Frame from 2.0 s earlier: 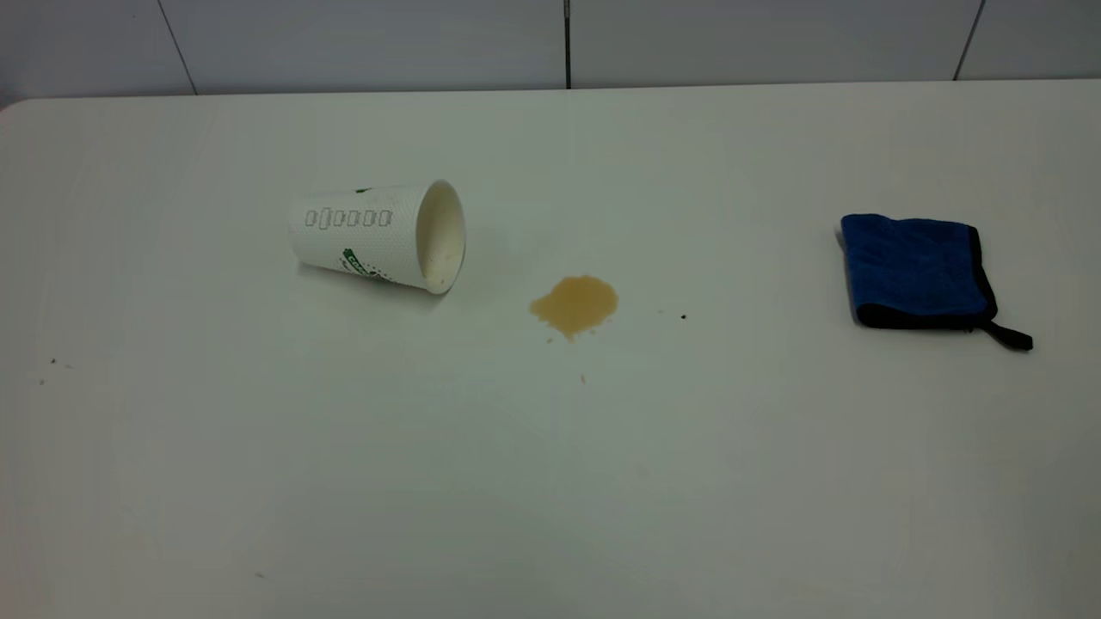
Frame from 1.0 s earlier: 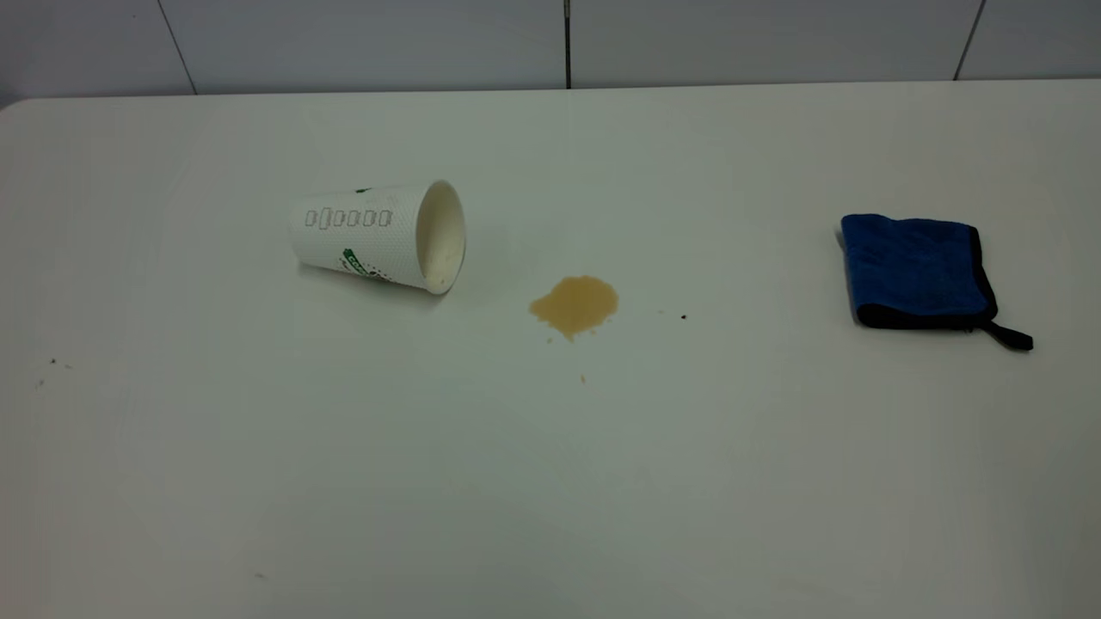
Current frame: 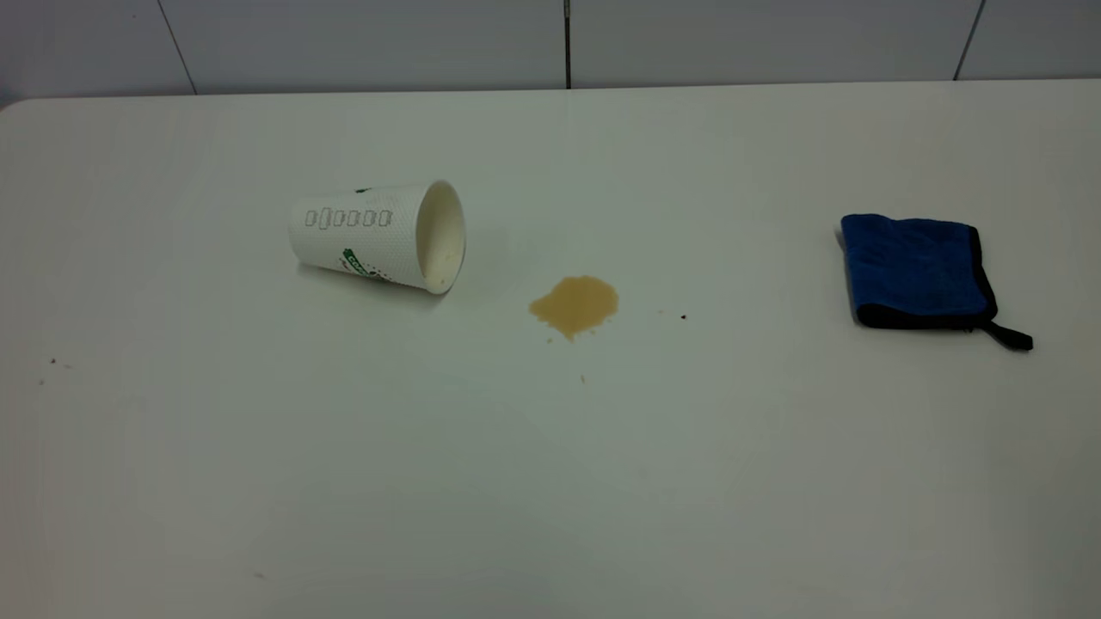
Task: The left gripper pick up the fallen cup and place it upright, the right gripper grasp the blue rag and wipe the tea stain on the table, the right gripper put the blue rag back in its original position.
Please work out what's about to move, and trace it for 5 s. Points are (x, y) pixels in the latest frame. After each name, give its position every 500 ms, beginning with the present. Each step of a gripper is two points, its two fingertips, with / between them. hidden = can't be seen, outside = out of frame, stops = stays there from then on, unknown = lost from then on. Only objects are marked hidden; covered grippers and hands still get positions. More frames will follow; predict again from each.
white paper cup: (379, 236) (379, 236) (379, 236) (379, 236) (379, 236) (379, 236) (379, 236) (357, 232) (362, 122) (378, 89) (388, 114)
robot's left gripper: outside outside outside outside (262, 3)/(357, 77) (391, 114)/(463, 176) (395, 151)/(457, 209) (345, 173)/(388, 207) (345, 80)/(346, 81) (314, 33)/(315, 33) (363, 133)/(364, 133)

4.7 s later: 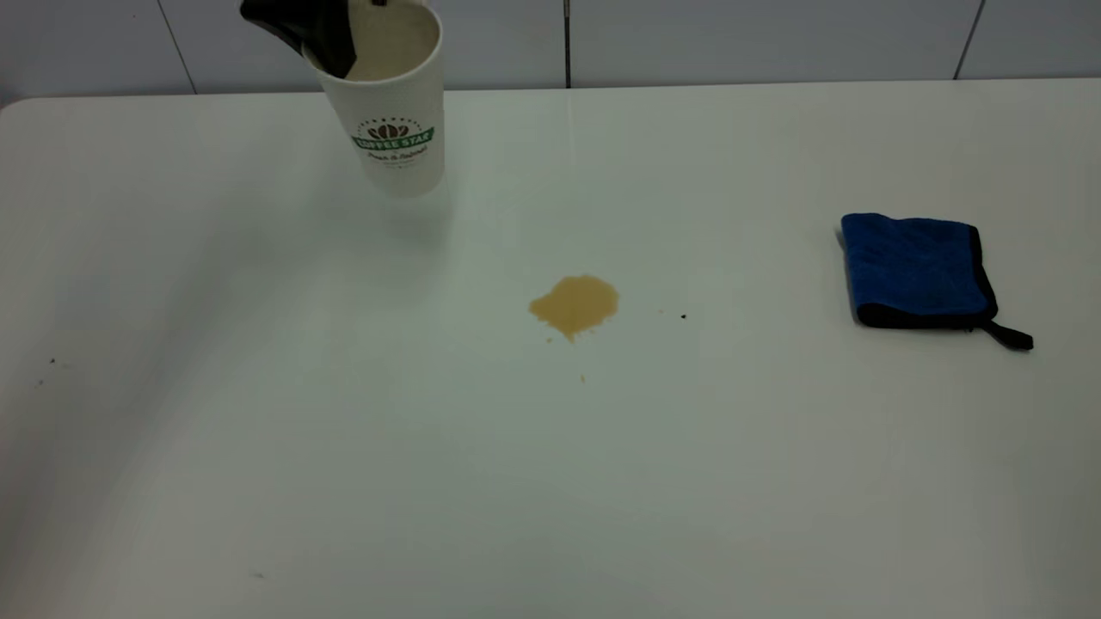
white paper cup: (385, 91) (389, 131) (393, 172) (396, 194) stops
robot's left gripper: (345, 71)/(346, 71) (372, 157)/(376, 157) (365, 168)/(394, 170) outside outside outside outside stops

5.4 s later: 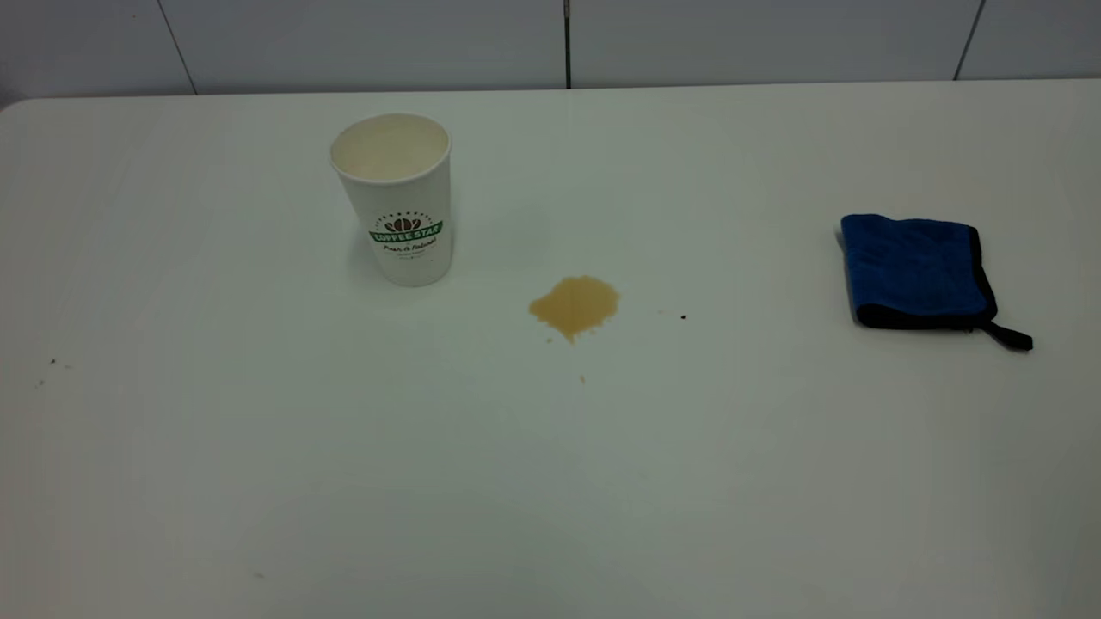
robot's right gripper: outside outside (990, 134)/(1088, 116) (890, 237)/(968, 222) (872, 271)/(944, 254) (887, 269)/(898, 268) (845, 246)/(846, 246) (886, 253)/(932, 243) (845, 250)/(919, 228) (872, 269)/(946, 249) (873, 272)/(930, 261)

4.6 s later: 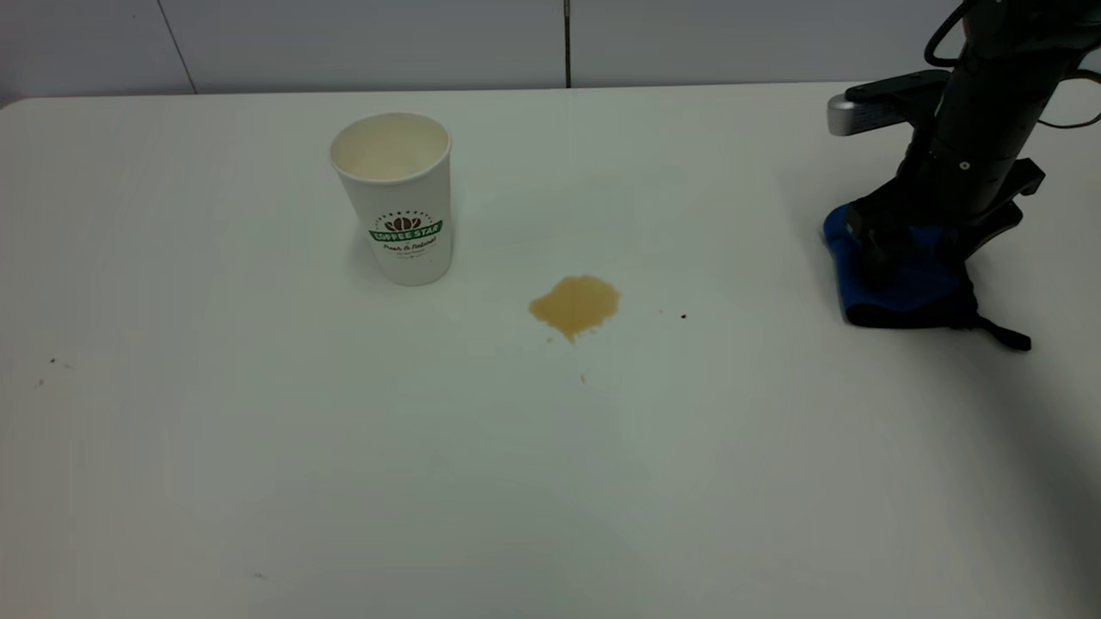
blue rag with black trim: (900, 268) (900, 270) (867, 238) (791, 227) (658, 253) (581, 293) (575, 299) (574, 298) (574, 294) (594, 278) (606, 274)
robot's right gripper: (873, 274)/(946, 254) (876, 270)/(920, 263) (876, 252)/(882, 252) (788, 189)/(795, 188) (623, 211)/(629, 210) (554, 263)/(561, 262) (554, 281)/(621, 265) (529, 280)/(600, 266) (557, 309)/(610, 294) (646, 266)/(651, 265) (576, 298)/(581, 296)

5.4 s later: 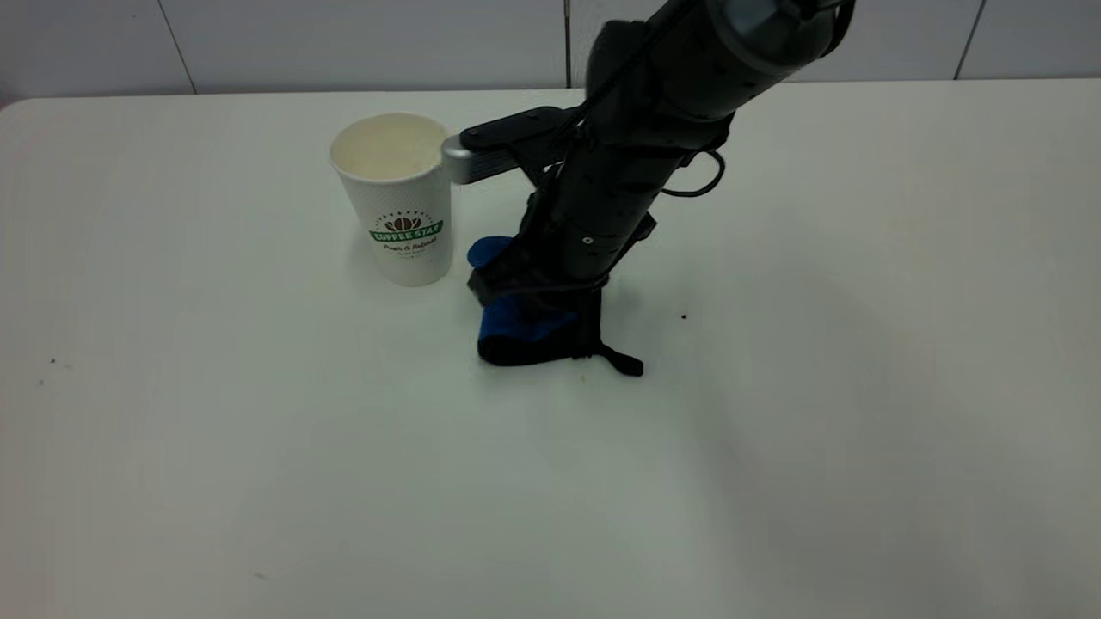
blue rag with black trim: (538, 308) (670, 260) (800, 227) (936, 165) (987, 193) (930, 222) (905, 236) stops
robot's right gripper: (534, 301)/(538, 299) (725, 249)/(730, 249) (860, 199)/(865, 199) (1013, 61)/(1019, 61) (1018, 134)/(1023, 134) (899, 208)/(907, 209) (911, 208)/(989, 210) (1028, 26)/outside outside outside outside

